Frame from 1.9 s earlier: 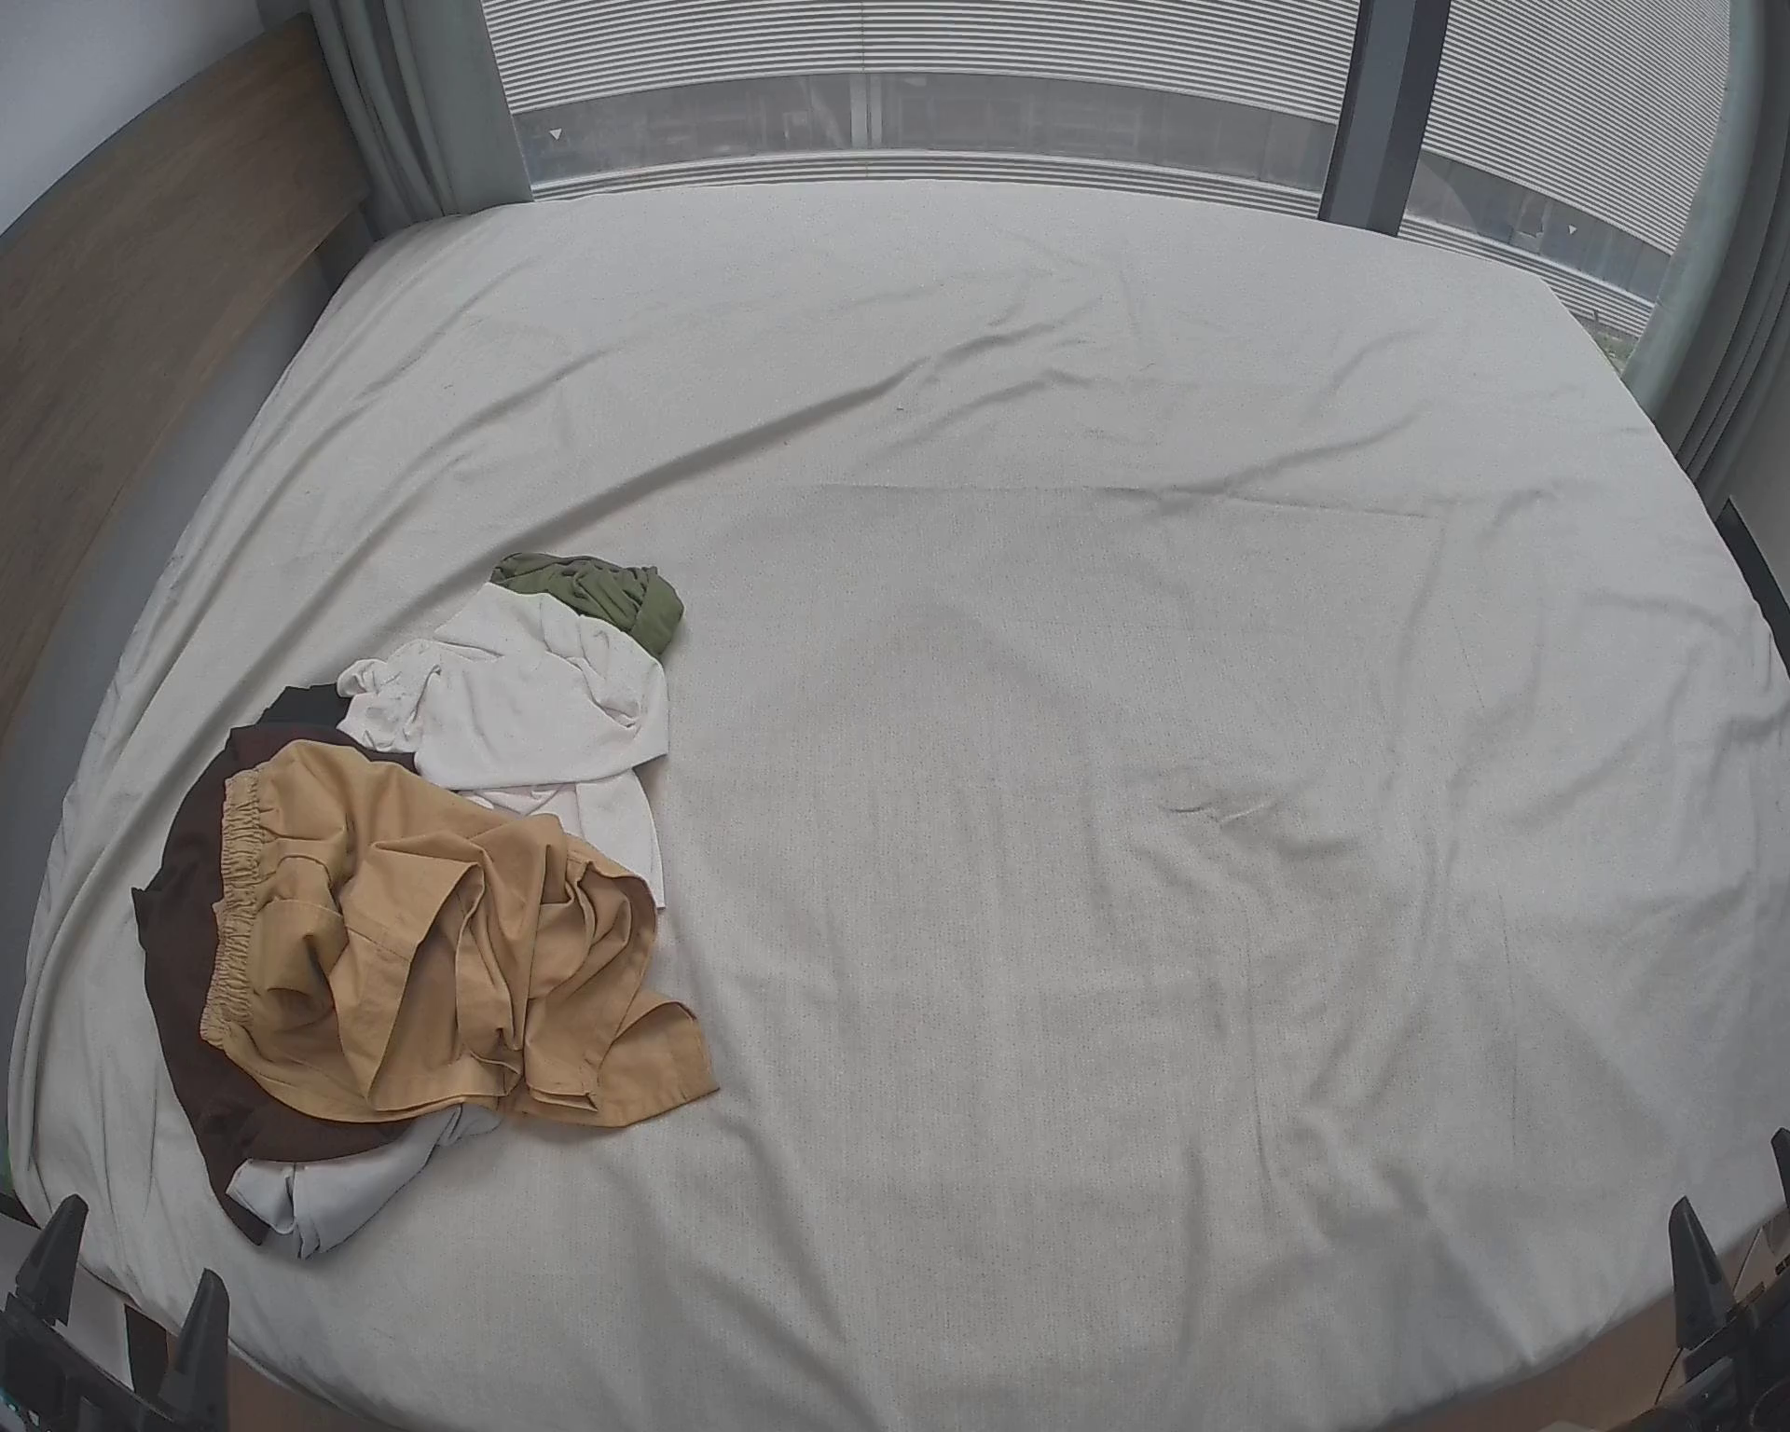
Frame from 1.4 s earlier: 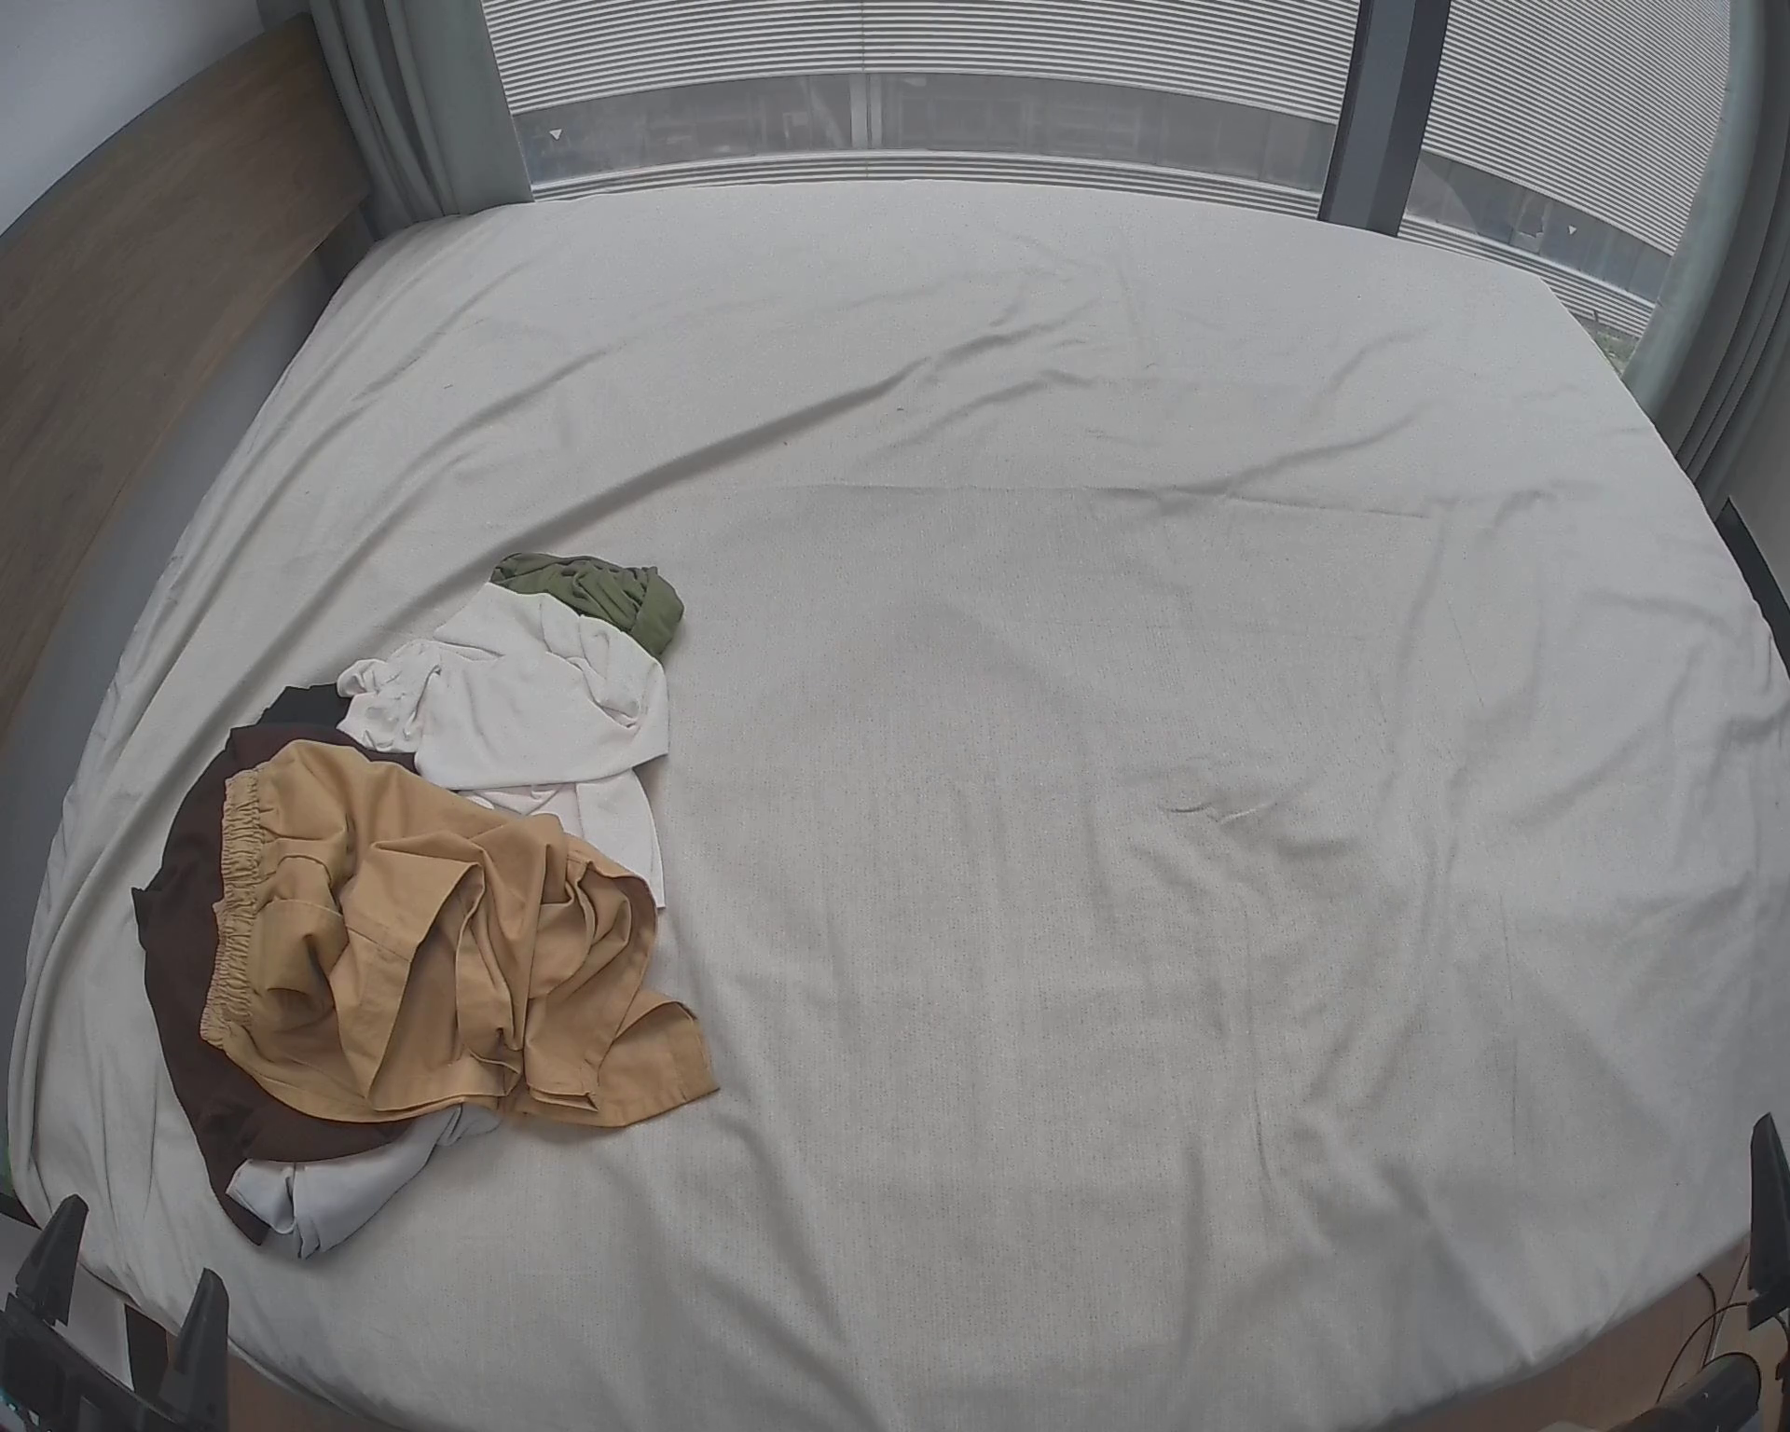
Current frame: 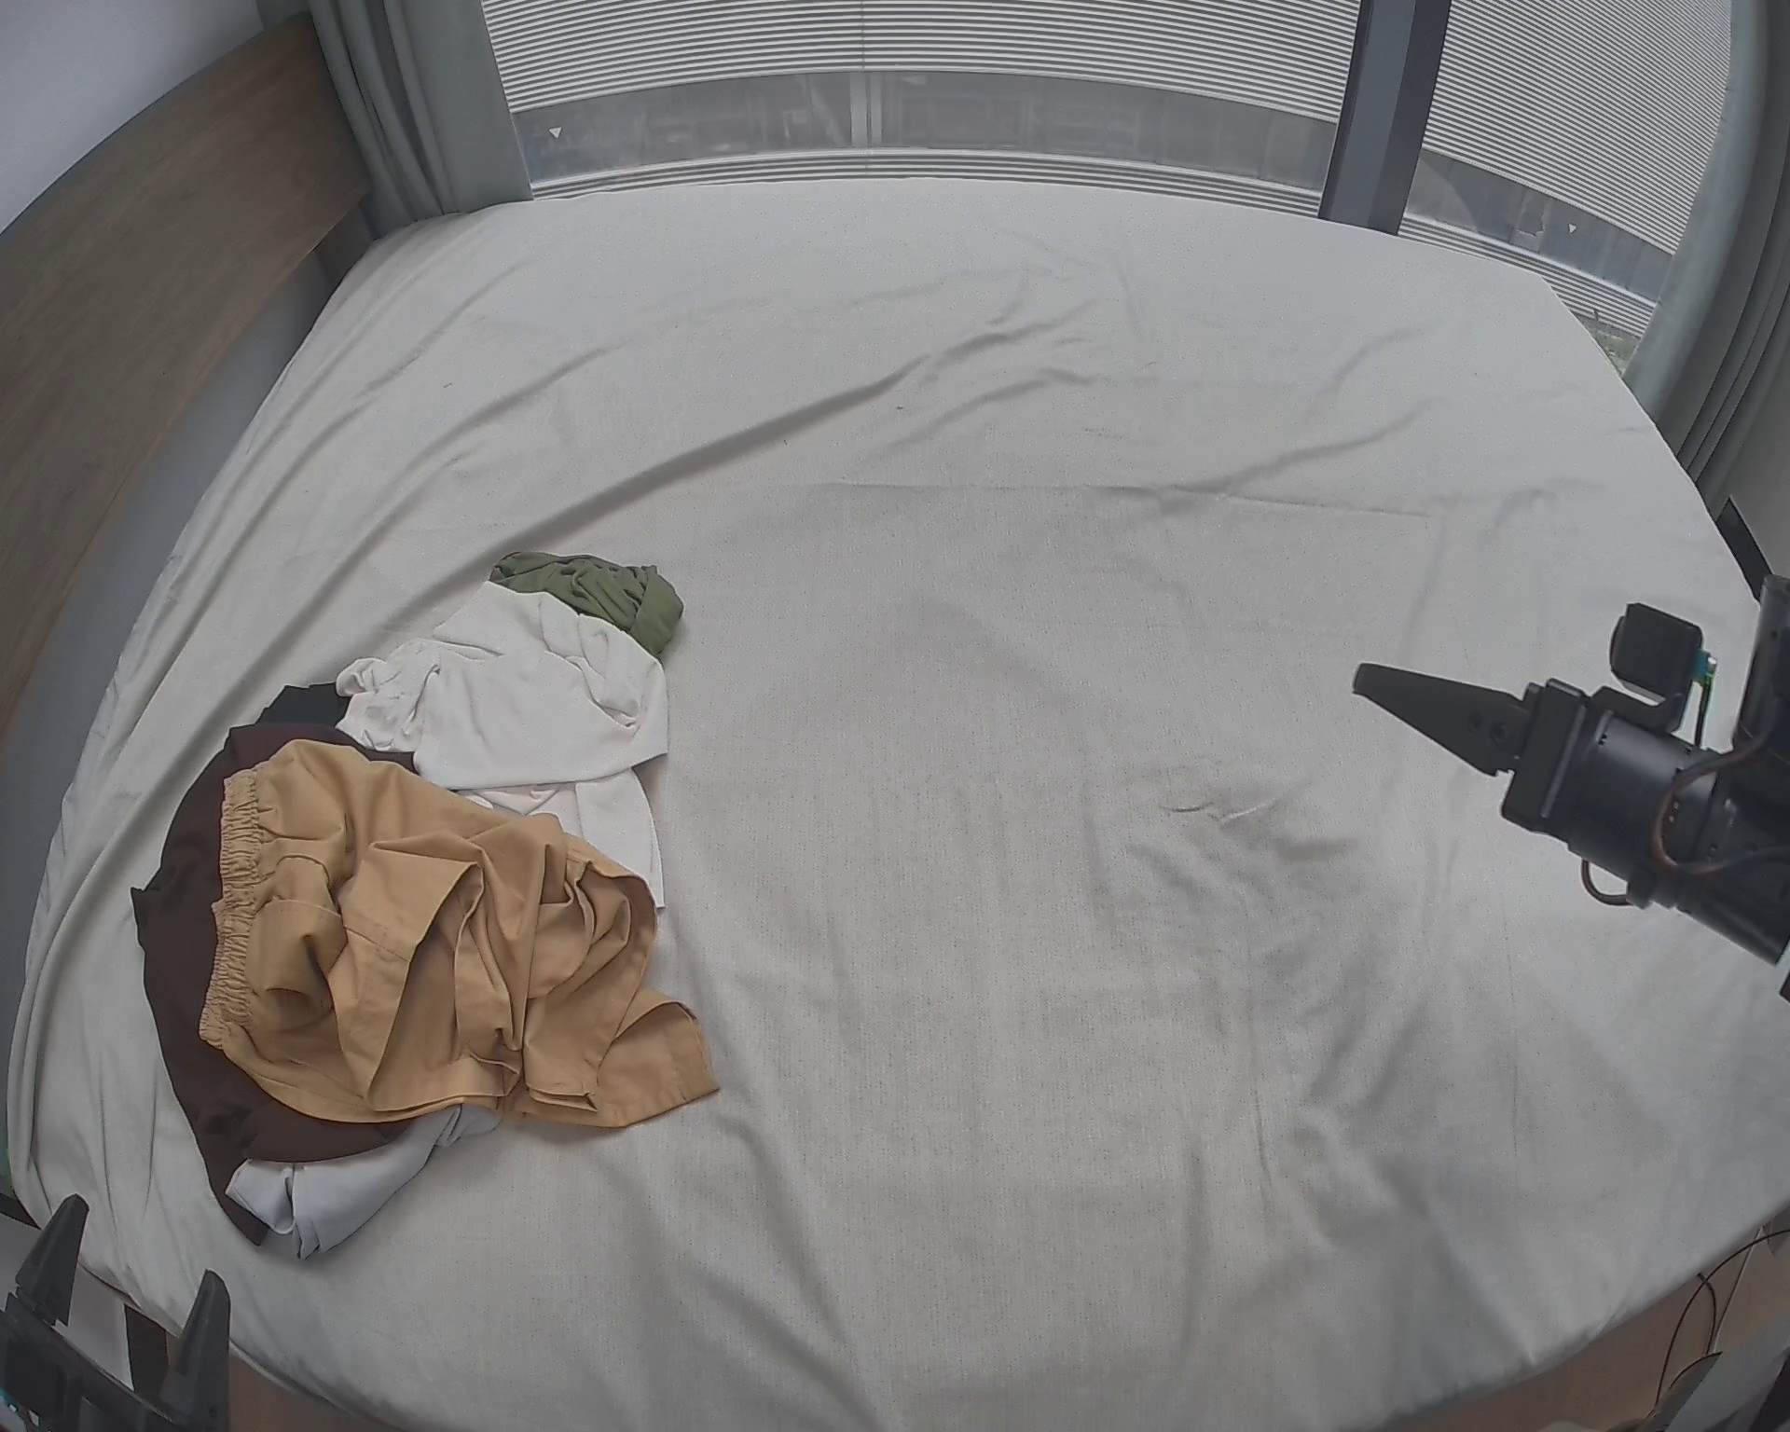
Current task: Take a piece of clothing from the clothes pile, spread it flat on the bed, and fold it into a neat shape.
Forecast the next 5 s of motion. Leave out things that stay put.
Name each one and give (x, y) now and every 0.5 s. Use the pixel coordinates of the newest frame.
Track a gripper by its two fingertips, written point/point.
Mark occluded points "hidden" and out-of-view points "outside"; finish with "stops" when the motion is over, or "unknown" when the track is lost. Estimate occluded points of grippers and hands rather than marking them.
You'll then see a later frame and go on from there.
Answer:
robot's right gripper: (1349, 662)/(1434, 701) (1178, 672)/(1284, 709) (1031, 734)/(1153, 757) (857, 888)/(994, 881) (740, 977)/(879, 955) (655, 1068)/(792, 1049) (609, 1103)/(743, 1094) (596, 1070)/(729, 1072) (606, 1052)/(693, 1061) (683, 1074)/(691, 1075) (784, 1069)/(792, 1070)

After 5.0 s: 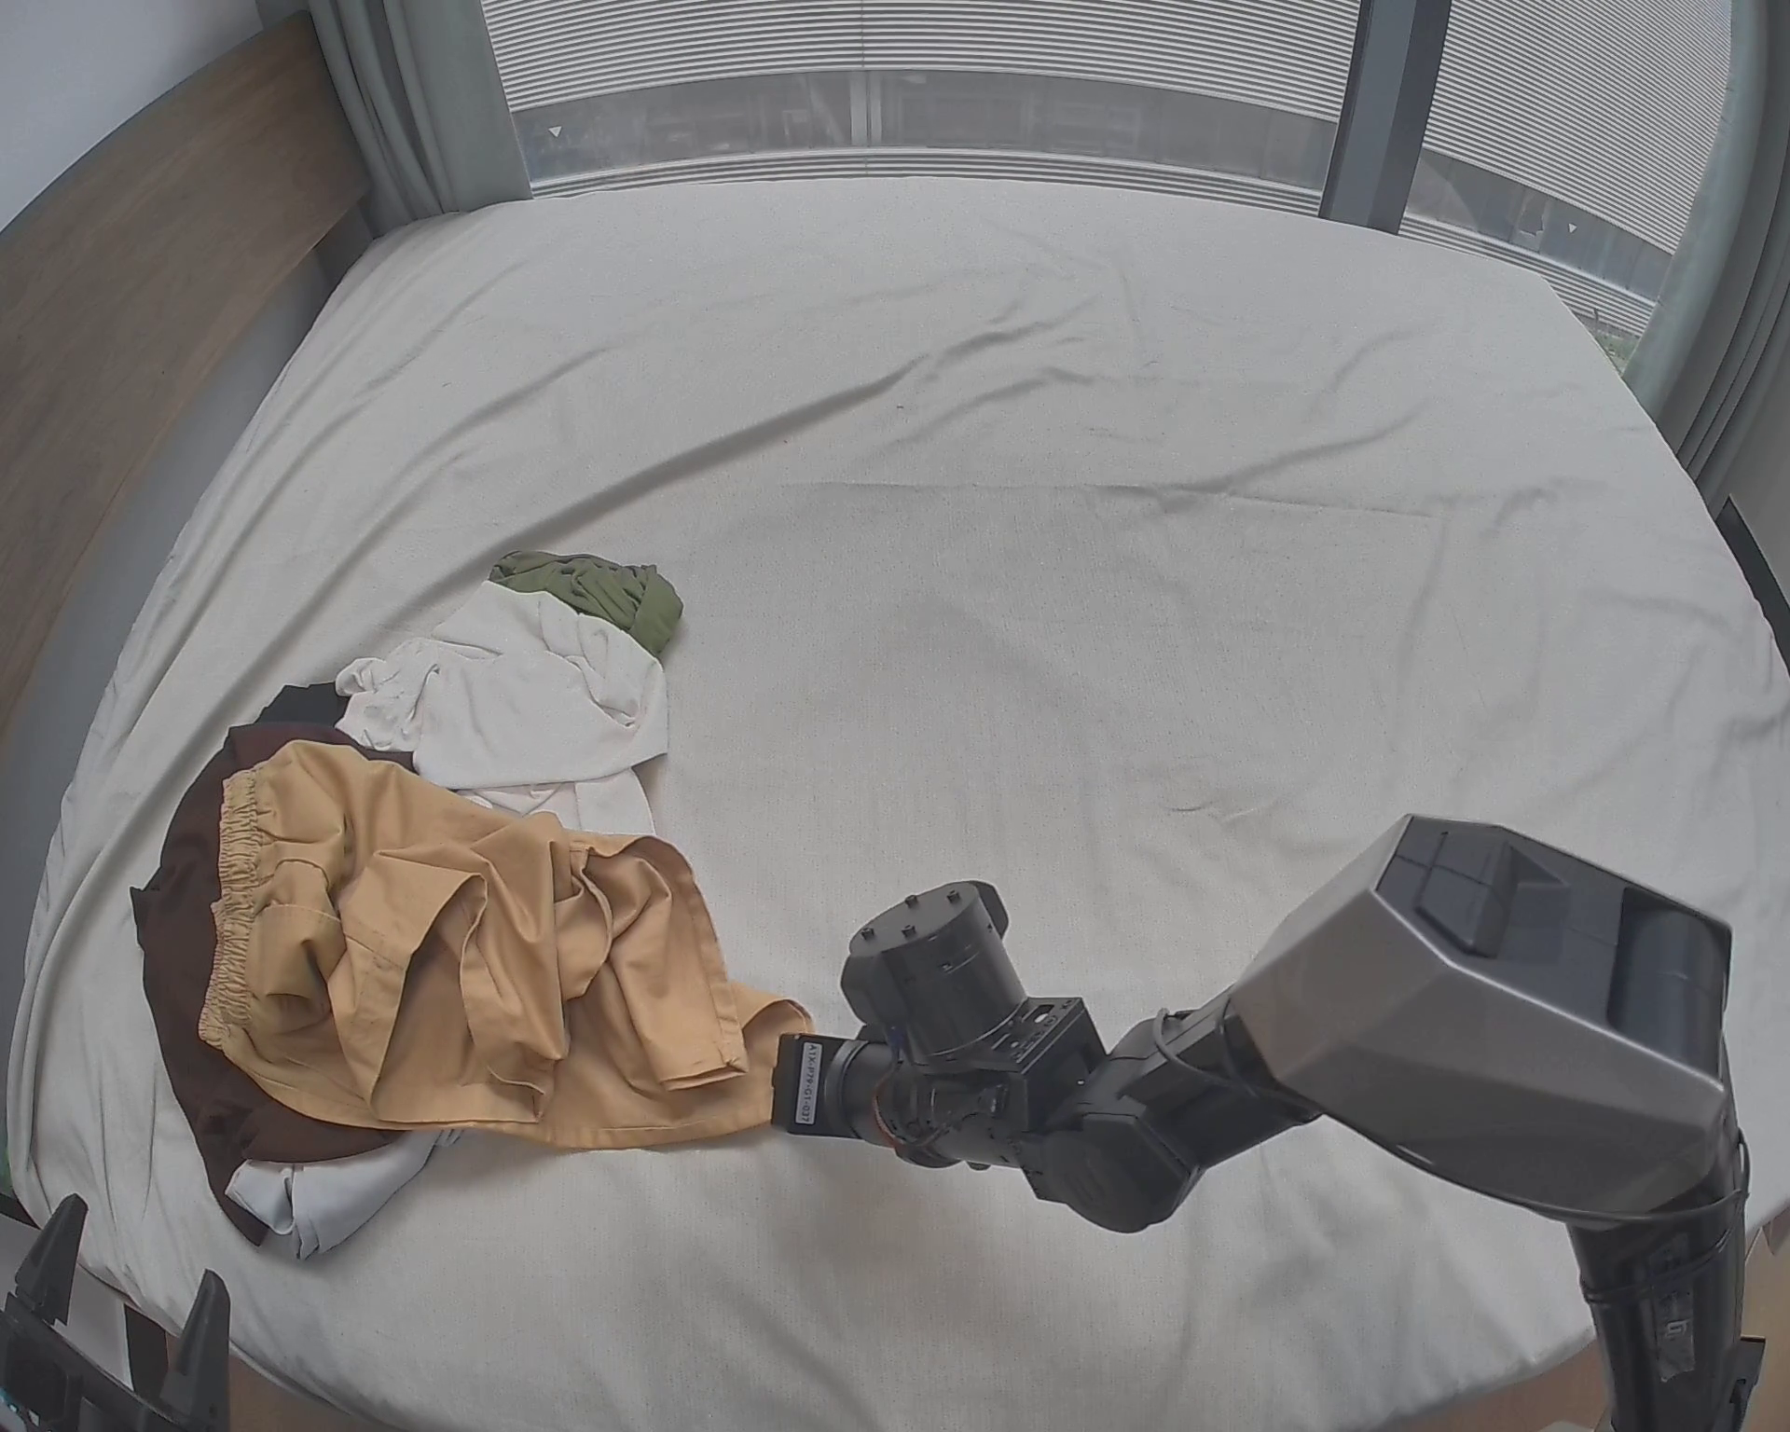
tan shorts: (464, 959) (513, 962) (581, 976) (670, 1001) (744, 1022) (813, 1042) (877, 1063) (919, 1079) stops
robot's right gripper: (784, 1069)/(792, 1070) (874, 1060)/(882, 1060) (975, 1061)/(982, 1061) (1068, 1066)/(1075, 1067) (1158, 1068)/(1165, 1069) (1240, 1103)/(1247, 1104) (1288, 1148)/(1294, 1148) (1313, 1172)/(1320, 1172) (1297, 1169)/(1334, 1171) (1235, 1096)/(1331, 1084) (1102, 952)/(1187, 910)

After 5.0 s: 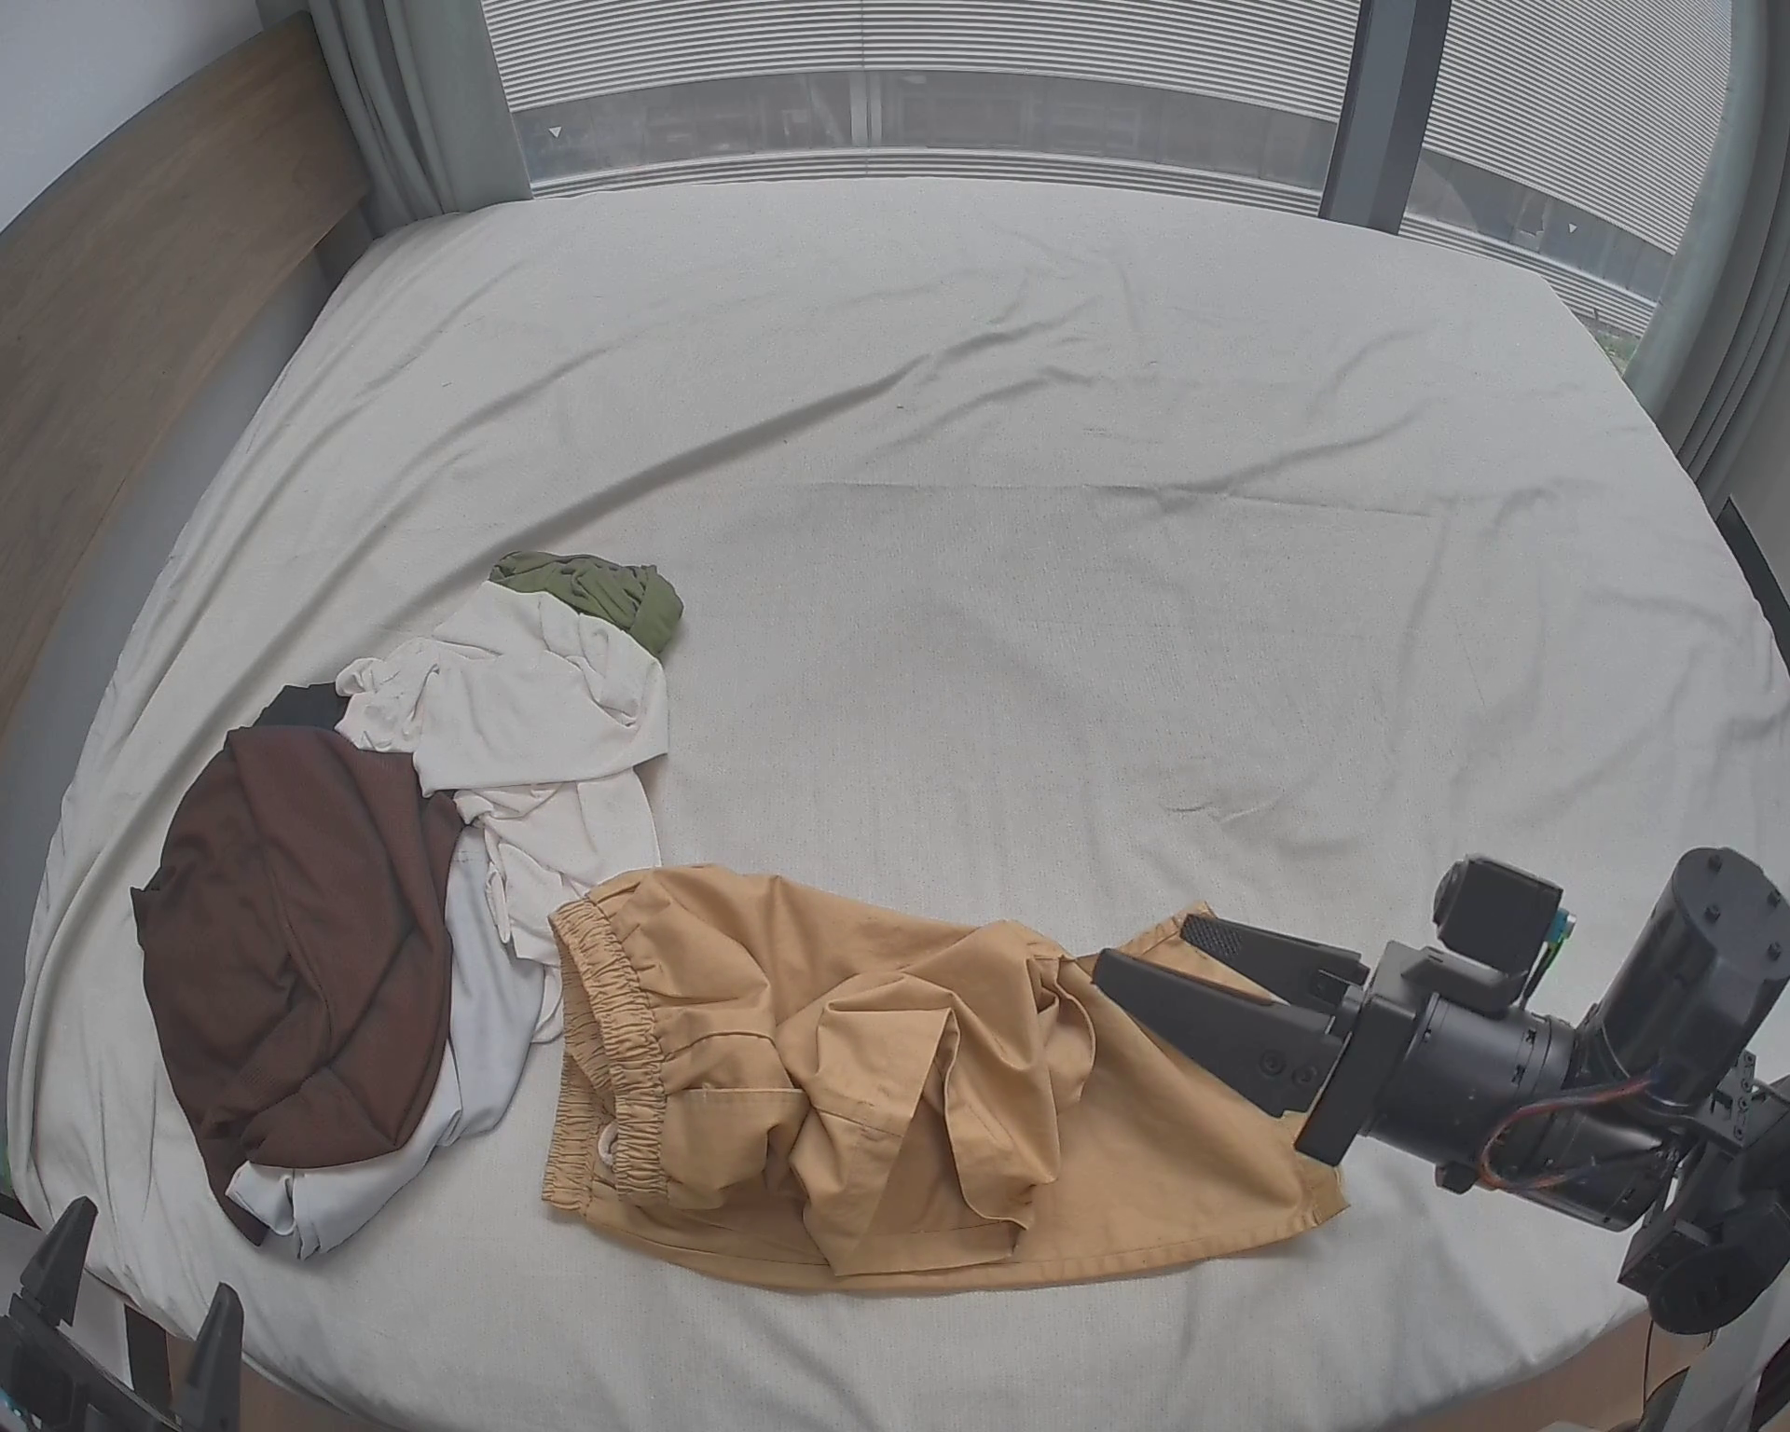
robot's left gripper: (91, 1200)/(223, 1286) (3, 1117)/(111, 1214) (139, 903)/(192, 952) (449, 945)/(531, 1003) (528, 1042)/(621, 1078) (553, 1052)/(647, 1072) (592, 1060)/(676, 1061) (639, 1077)/(721, 1069) (691, 1088)/(771, 1072) (710, 1074)/(757, 1060) (702, 1005)/(706, 1004)
robot's right gripper: (1102, 952)/(1187, 910) (1111, 947)/(1185, 899) (1078, 1024)/(1156, 965) (1055, 1047)/(1138, 990) (1051, 1049)/(1136, 996) (1047, 1056)/(1133, 1004) (1044, 1059)/(1130, 1008) (1041, 1062)/(1128, 1011) (1039, 1065)/(1127, 1013) (1035, 1071)/(1124, 1019) (1017, 1099)/(1108, 1044)

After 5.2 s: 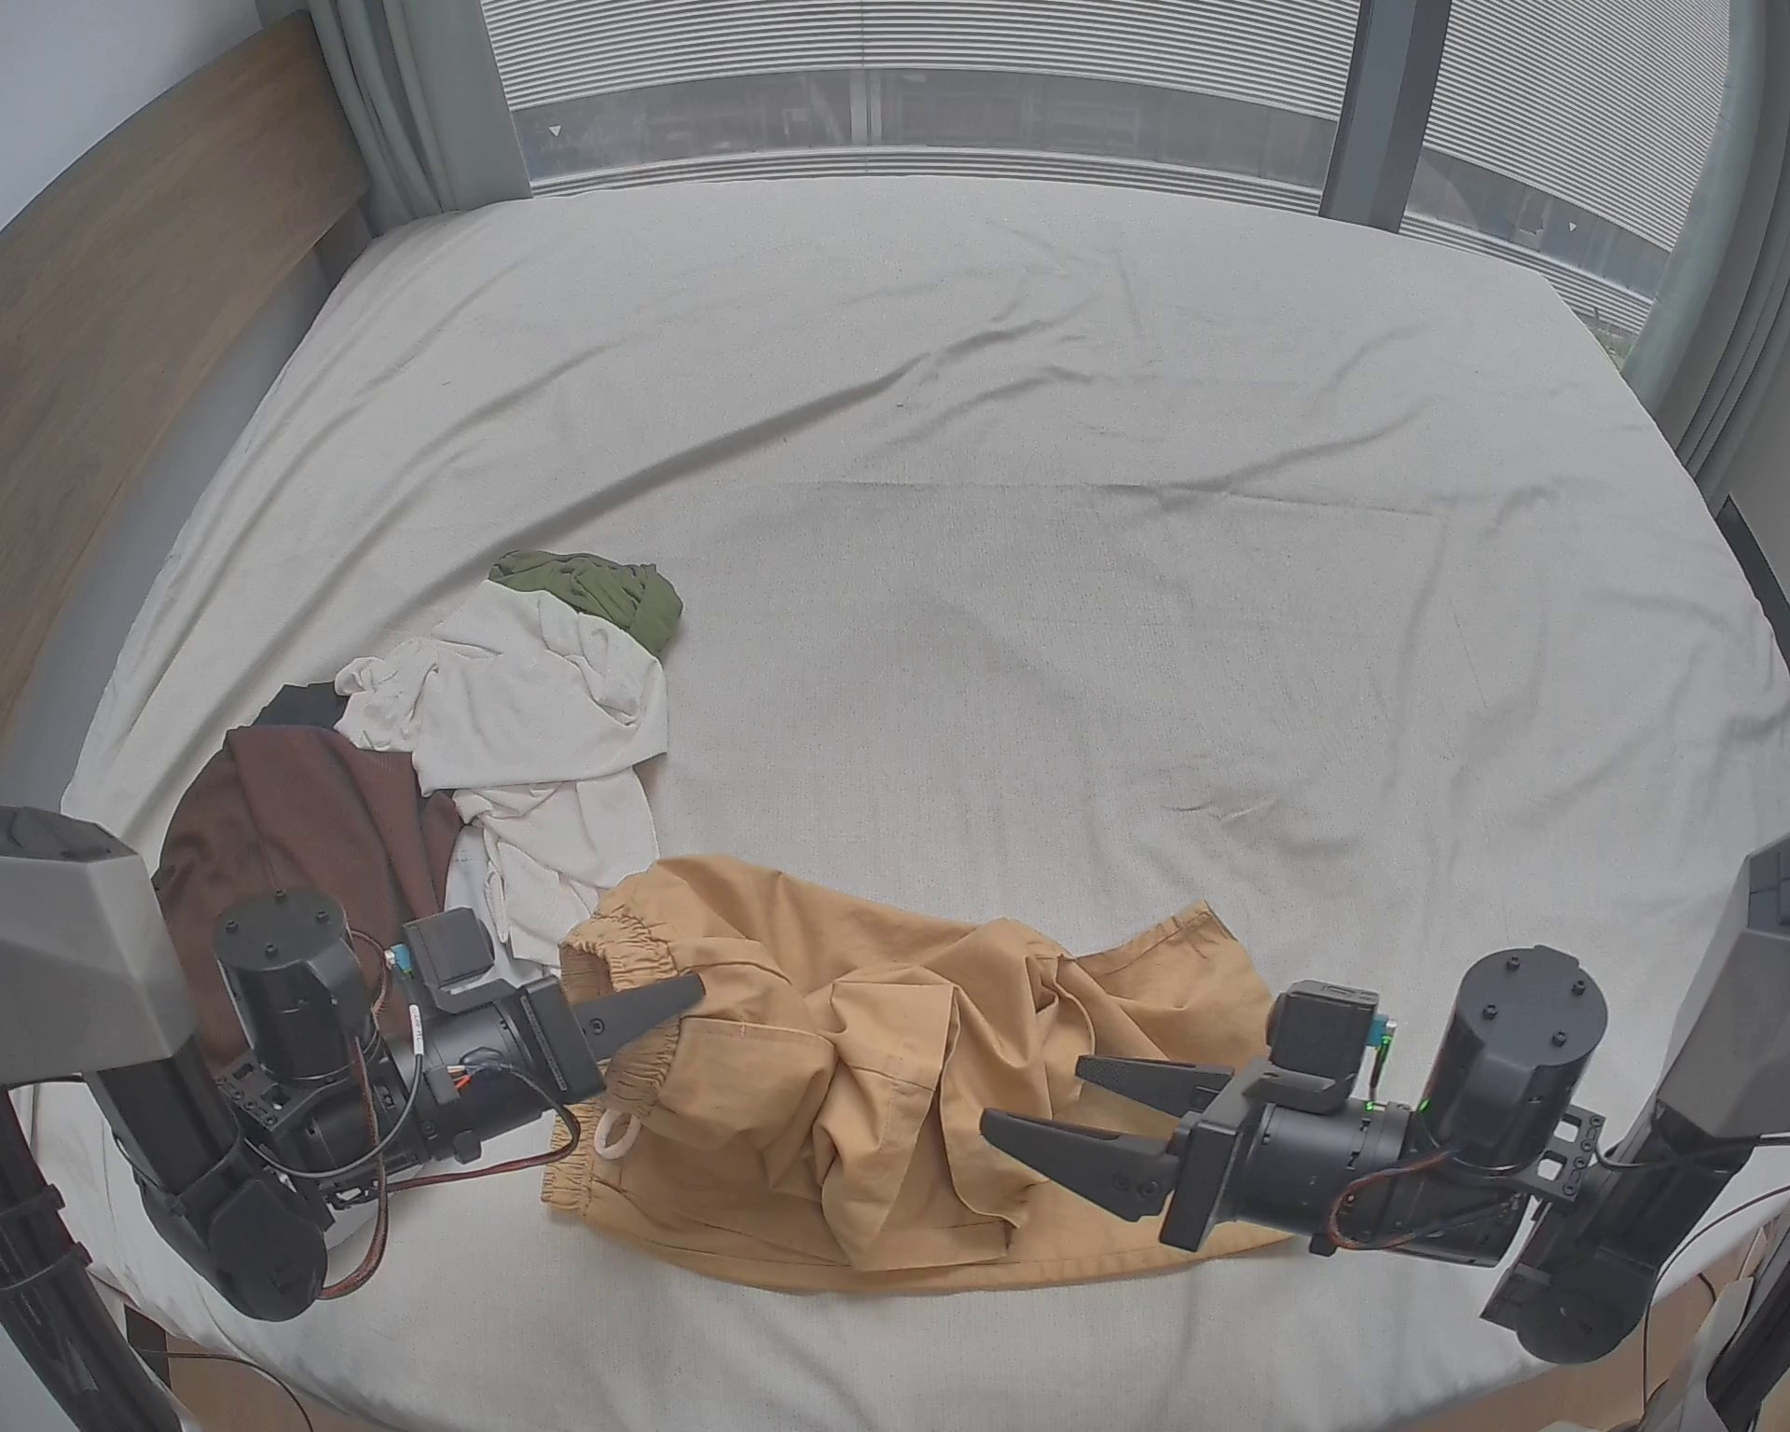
tan shorts: (923, 1085) (922, 1084) (920, 1081) (920, 1080) (920, 1080) (920, 1078) (920, 1077) (919, 1070) (919, 1057) (917, 1042) (921, 1026)
robot's left gripper: (690, 982)/(694, 981) (663, 959)/(667, 957) (637, 940)/(641, 938) (639, 942)/(642, 940) (638, 940)/(641, 938) (639, 940)/(643, 939) (645, 920)/(649, 919) (639, 889)/(642, 887) (619, 847)/(623, 845) (570, 799)/(573, 797) (566, 794)/(569, 792)
robot's right gripper: (980, 1114)/(1075, 1061) (895, 1098)/(999, 1063) (858, 1070)/(963, 1039) (812, 1039)/(918, 1012) (779, 1036)/(869, 1015) (829, 1019)/(835, 1017) (986, 962)/(991, 961) (1094, 923)/(1098, 922) (1163, 855)/(1166, 854) (1215, 792)/(1217, 791) (1251, 751)/(1253, 751)

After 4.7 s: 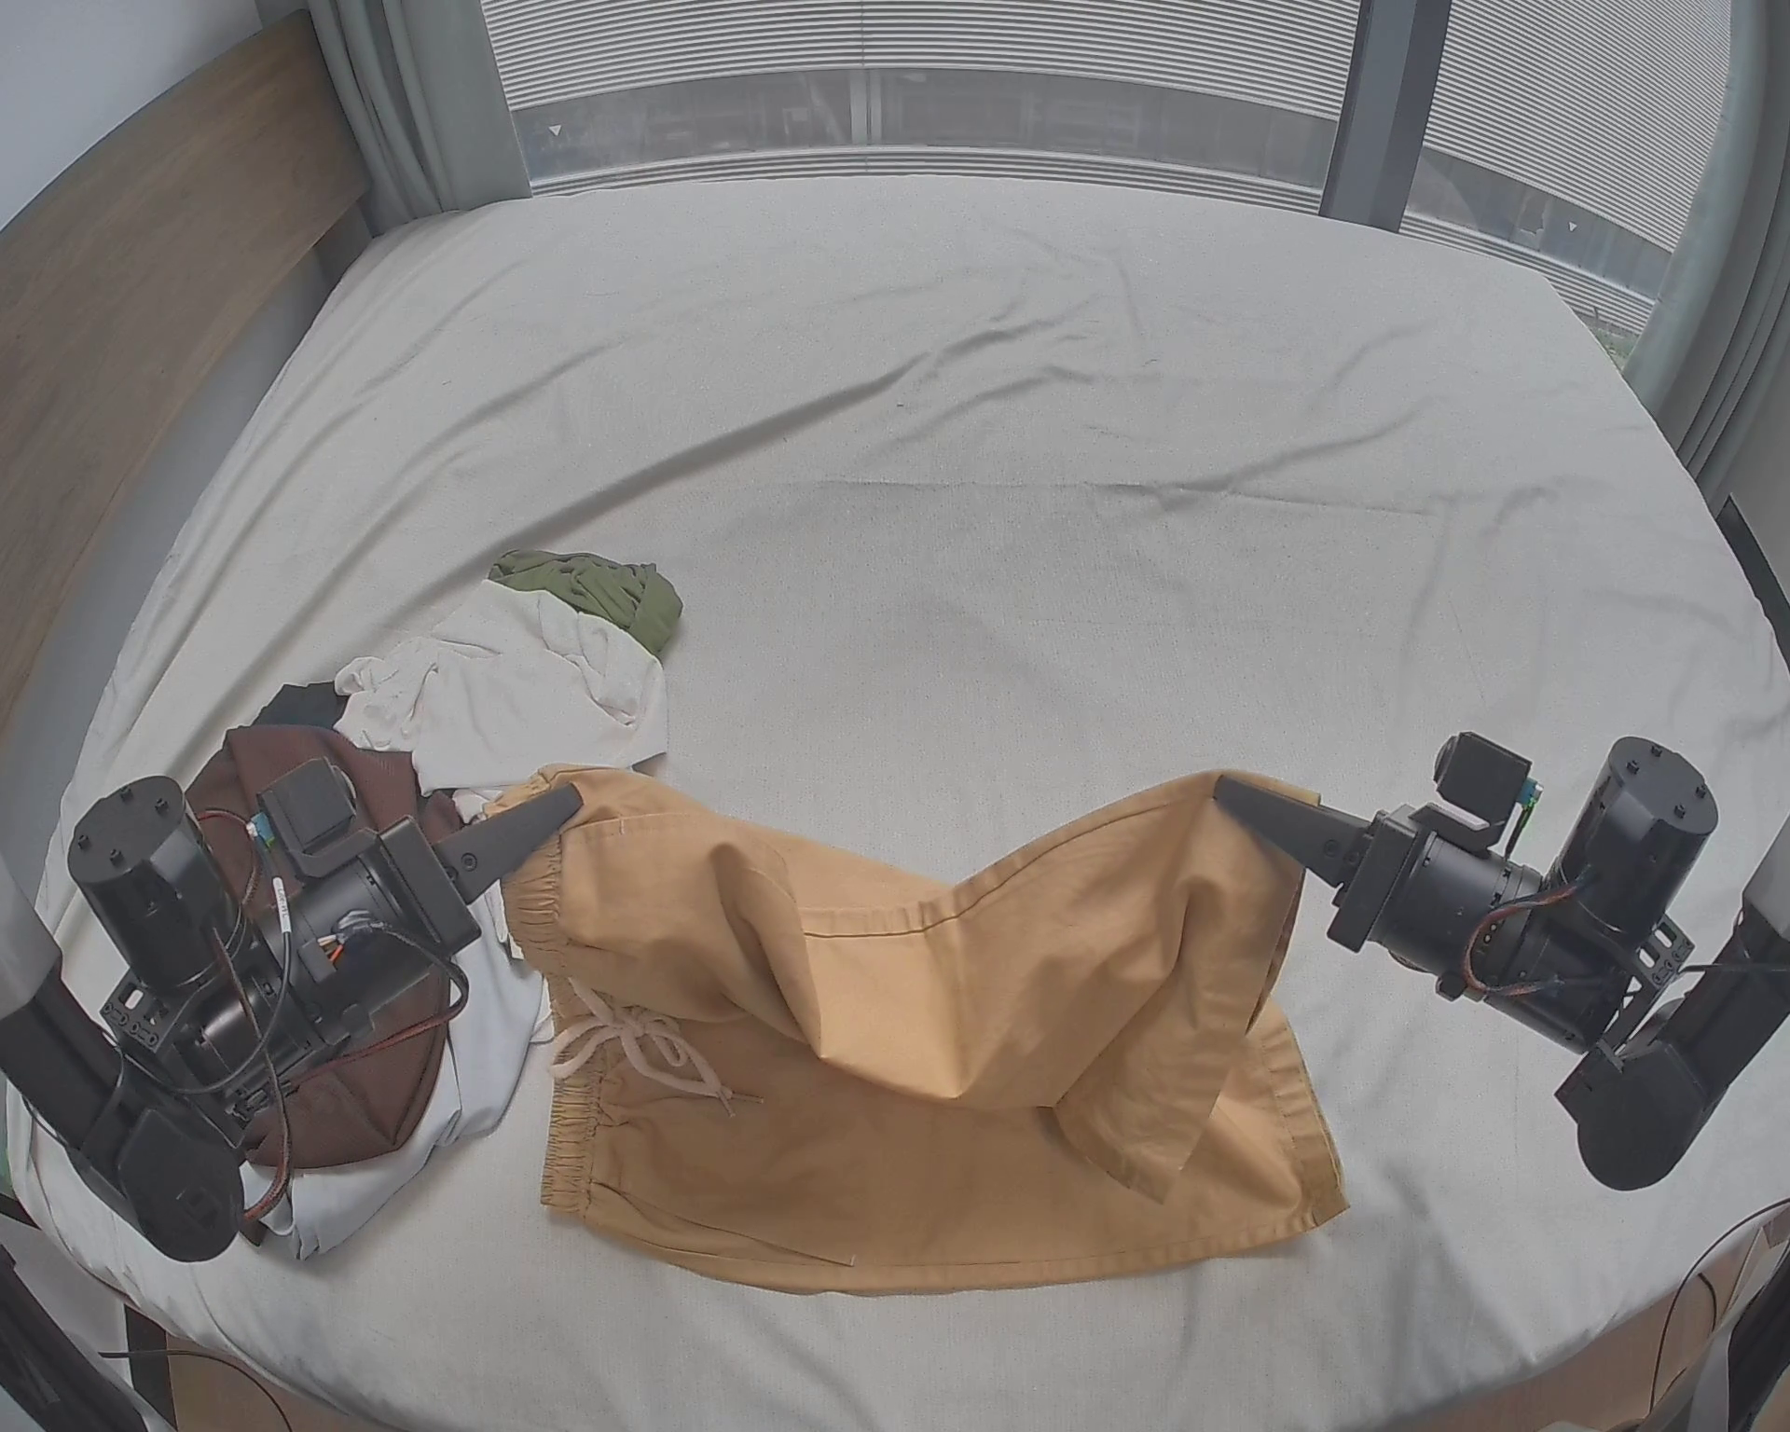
tan shorts: (917, 1035) (923, 1021) (930, 1007) (936, 984) (939, 963) (945, 958) (947, 953) (927, 929) (925, 916) (926, 906) (931, 919)
robot's left gripper: (568, 796)/(571, 794) (566, 793)/(569, 791) (559, 782)/(562, 780) (544, 775)/(547, 773) (516, 780)/(519, 778) (520, 811)/(524, 810) (512, 794)/(516, 793) (488, 722)/(492, 720) (511, 696)/(515, 693) (525, 672)/(529, 669) (539, 657)/(544, 654)
robot's right gripper: (1226, 776)/(1229, 776) (1269, 733)/(1271, 733) (1298, 702)/(1300, 703) (1347, 653)/(1349, 653) (1372, 637)/(1374, 638) (1392, 630)/(1393, 631) (1395, 634)/(1396, 635) (1350, 623)/(1352, 624) (1317, 596)/(1319, 597) (1296, 564)/(1298, 566) (1266, 537)/(1268, 538)

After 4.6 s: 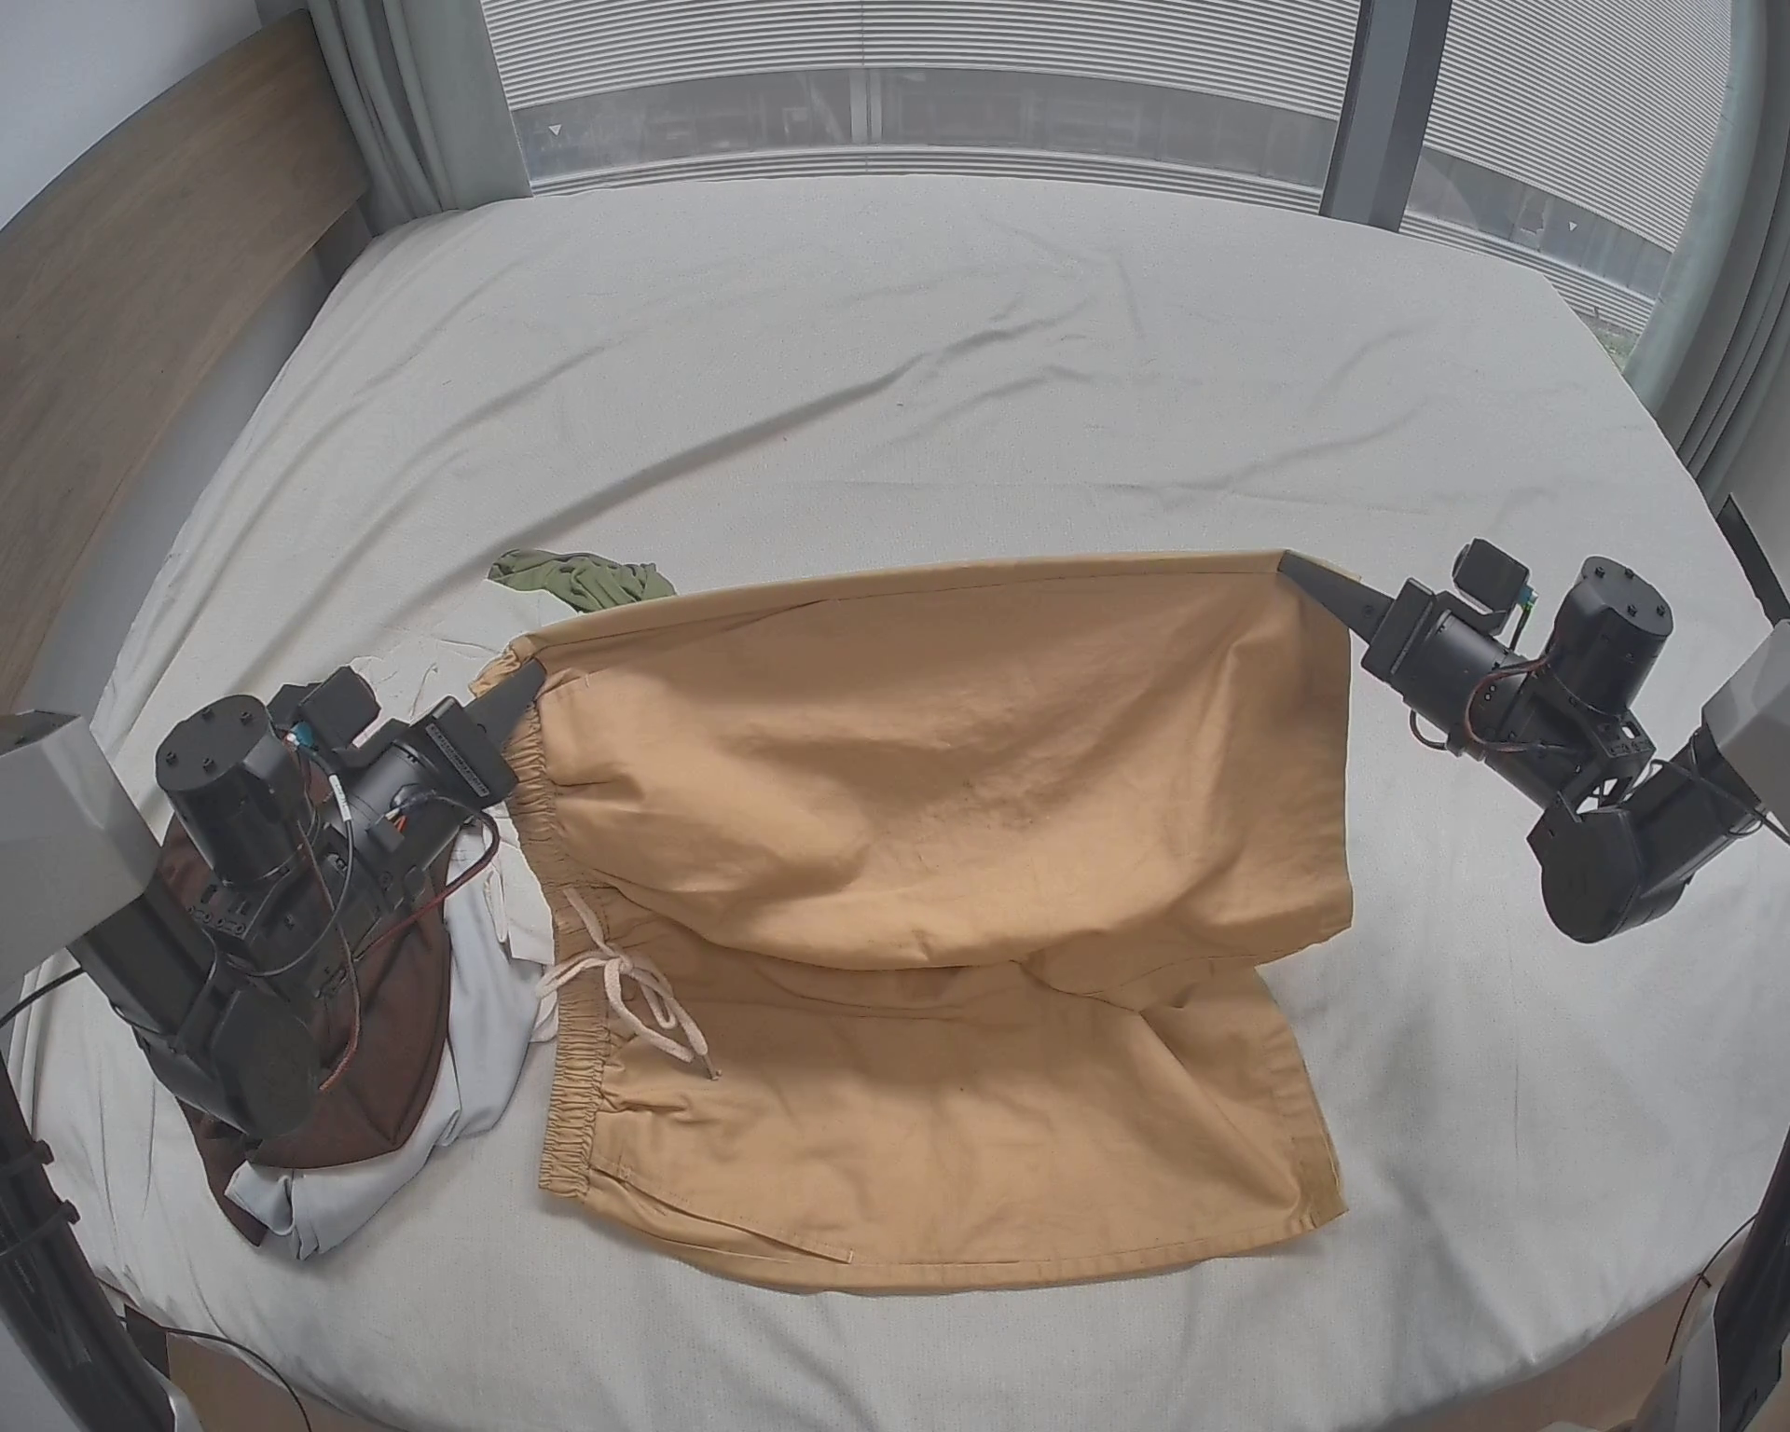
tan shorts: (926, 903) (932, 923) (938, 943) (943, 959) stops
robot's left gripper: (529, 670)/(533, 668) (539, 654)/(544, 651) (539, 674)/(563, 658) (516, 710)/(594, 656) (515, 805)/(595, 764) (527, 845)/(611, 814) (527, 846)/(611, 814) (528, 845)/(612, 814) (532, 849)/(617, 818) stops
robot's right gripper: (1290, 554)/(1293, 556) (1260, 538)/(1263, 540) (1246, 546)/(1250, 549) (1237, 605)/(1286, 639) (1260, 804)/(1321, 810) (1246, 887)/(1310, 891) (1204, 936)/(1269, 935) (1174, 969)/(1220, 965) (1222, 956)/(1226, 956) (1264, 945)/(1267, 945) (1272, 954)/(1275, 954)

